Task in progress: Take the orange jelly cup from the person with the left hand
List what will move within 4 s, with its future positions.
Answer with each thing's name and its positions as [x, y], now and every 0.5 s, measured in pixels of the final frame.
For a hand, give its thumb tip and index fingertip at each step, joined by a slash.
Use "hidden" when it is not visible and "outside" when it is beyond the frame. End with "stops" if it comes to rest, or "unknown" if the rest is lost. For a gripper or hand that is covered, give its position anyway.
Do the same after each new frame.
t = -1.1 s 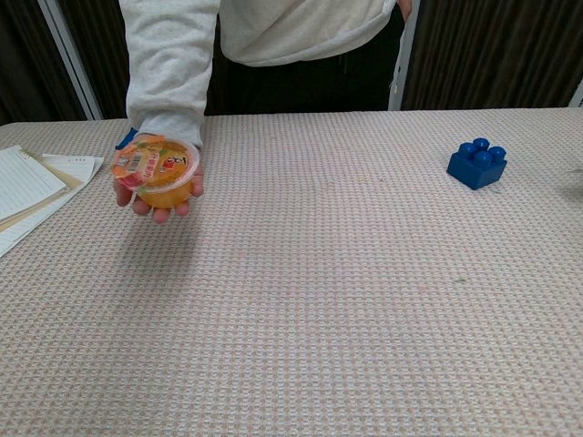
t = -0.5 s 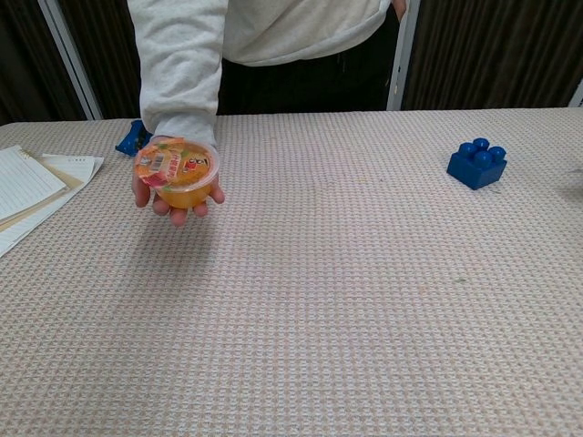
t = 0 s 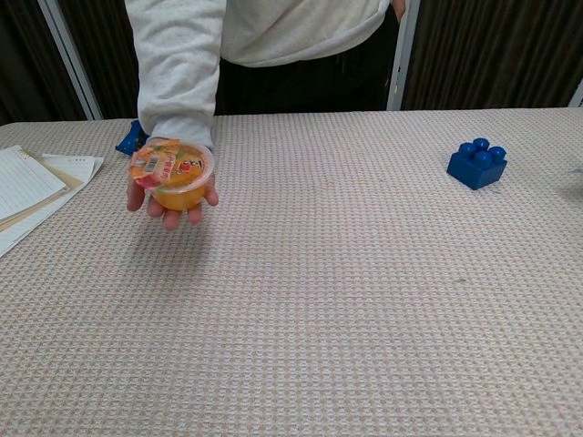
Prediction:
orange jelly cup: [174, 174] [170, 176] [167, 172] [174, 167] [175, 148] [106, 144] [22, 229] [56, 271] [63, 273]
left robot hand: outside [24, 168]/[98, 76] [115, 183]/[182, 113] [155, 206]/[212, 148] [169, 187]/[214, 130] [100, 188]/[148, 131] [12, 270]/[62, 211] [5, 269]/[65, 190] [0, 239]/[44, 151]
human hand on the right: [132, 209]/[154, 215] [128, 213]/[147, 221] [123, 208]/[144, 221] [125, 208]/[150, 221] [126, 207]/[165, 224] [128, 195]/[169, 217] [119, 192]/[159, 216] stops

